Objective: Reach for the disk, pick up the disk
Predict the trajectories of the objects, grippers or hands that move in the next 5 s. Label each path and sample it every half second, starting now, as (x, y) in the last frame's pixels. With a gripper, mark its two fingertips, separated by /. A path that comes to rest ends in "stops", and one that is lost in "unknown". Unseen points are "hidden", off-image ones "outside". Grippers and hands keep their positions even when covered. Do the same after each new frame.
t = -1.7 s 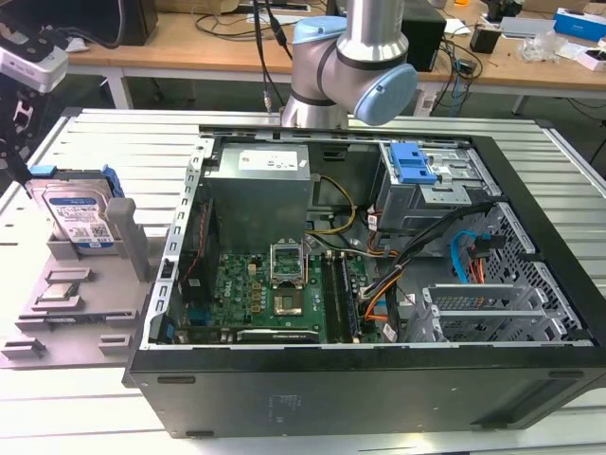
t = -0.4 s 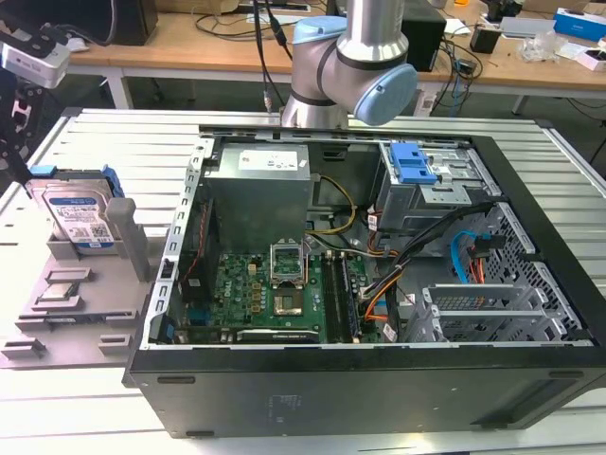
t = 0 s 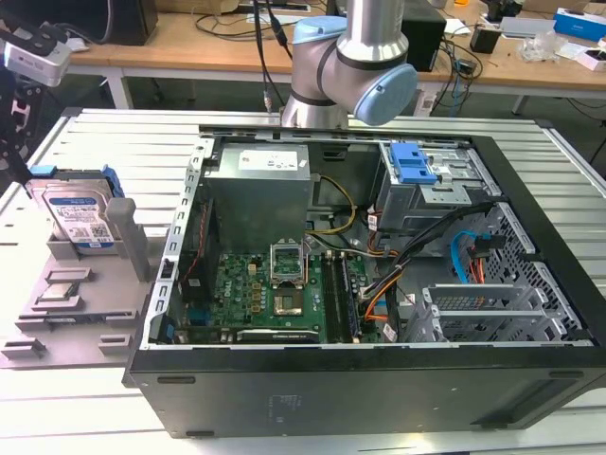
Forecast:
black robot gripper: (29, 193)/(33, 191) (29, 193)/(33, 191) (29, 193)/(33, 190) (29, 193)/(33, 190) (29, 193)/(33, 189) (29, 193)/(33, 189) (29, 193)/(32, 189) (28, 192)/(32, 189) (23, 192)/(32, 183) (18, 192)/(33, 176) (13, 192)/(33, 170)

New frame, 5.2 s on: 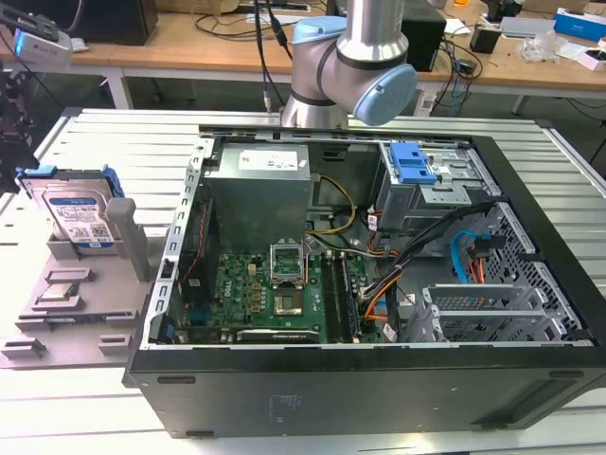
black robot gripper: (11, 191)/(33, 168) (18, 181)/(39, 159) (26, 170)/(45, 149) (29, 171)/(47, 149) (31, 173)/(49, 151) (32, 175)/(51, 154) (34, 178)/(53, 157) (36, 181)/(55, 160) stops

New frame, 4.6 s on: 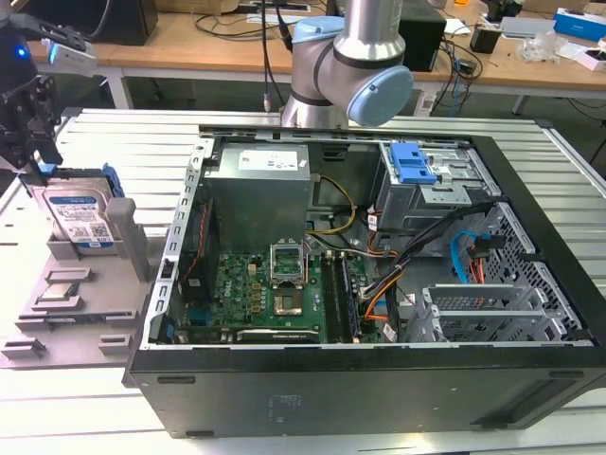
black robot gripper: (39, 185)/(57, 164) (38, 185)/(55, 164) (38, 187)/(55, 166) (42, 191)/(56, 172) (46, 196)/(58, 178) (49, 201)/(60, 185) (53, 206)/(62, 191) stops

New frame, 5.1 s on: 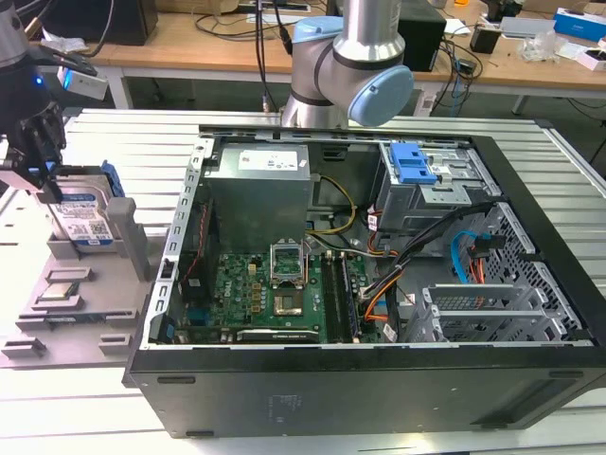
hard disk in blue caddy: (78, 209) (75, 202) (73, 195) (70, 185) (67, 178) (63, 168) (60, 159) (57, 150) (54, 142) (51, 133) (49, 128)
black robot gripper: (51, 203)/(57, 192) (48, 196)/(53, 185) (44, 189)/(50, 179) (37, 178)/(43, 168) (33, 170)/(39, 160) (27, 160)/(33, 150) (22, 150)/(27, 139) (17, 140)/(22, 130) (12, 130)/(17, 120) (7, 121)/(12, 110) (4, 115)/(9, 104)

